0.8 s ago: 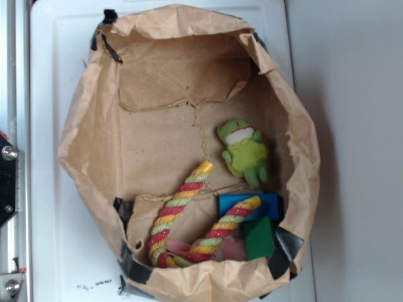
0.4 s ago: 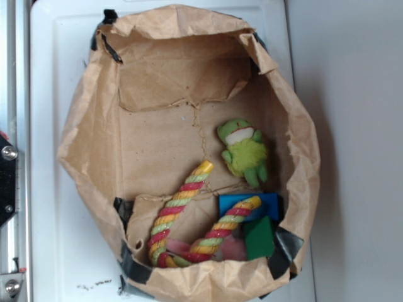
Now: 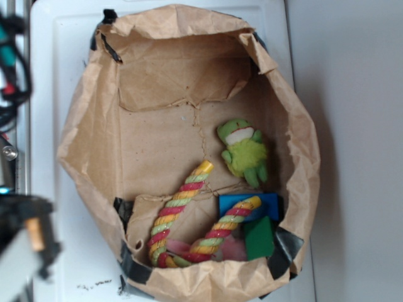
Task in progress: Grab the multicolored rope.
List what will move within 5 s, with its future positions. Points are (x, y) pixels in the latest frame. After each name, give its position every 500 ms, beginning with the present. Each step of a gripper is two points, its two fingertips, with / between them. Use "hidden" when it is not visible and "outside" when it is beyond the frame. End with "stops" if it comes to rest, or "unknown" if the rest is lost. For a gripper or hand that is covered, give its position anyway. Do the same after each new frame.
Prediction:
robot gripper: outside outside (157, 179)/(160, 245) (180, 171)/(182, 236) (203, 164)/(205, 226) (178, 181)/(193, 234) (170, 184)/(189, 232) (168, 184)/(187, 230) (168, 184)/(186, 230) (186, 189)/(206, 236) (206, 196)/(226, 243)

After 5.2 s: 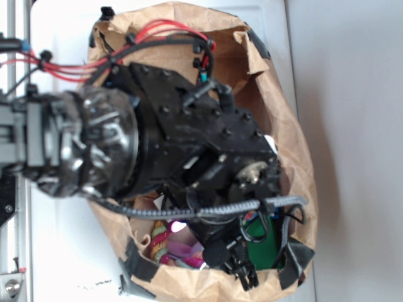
multicolored rope: (195, 223) (194, 225) (191, 230) (190, 232) (188, 240) (193, 221) (203, 179) (208, 131) (194, 101) (168, 157) (173, 165)
robot gripper: (207, 198)/(228, 244) (202, 205)/(221, 247) (200, 214)/(217, 251) (201, 226)/(214, 252) (200, 242)/(210, 259) (209, 222)/(219, 240) (219, 180)/(229, 199) (223, 134)/(233, 154) (205, 106)/(213, 126) (167, 155)/(171, 177) (173, 158)/(176, 180)

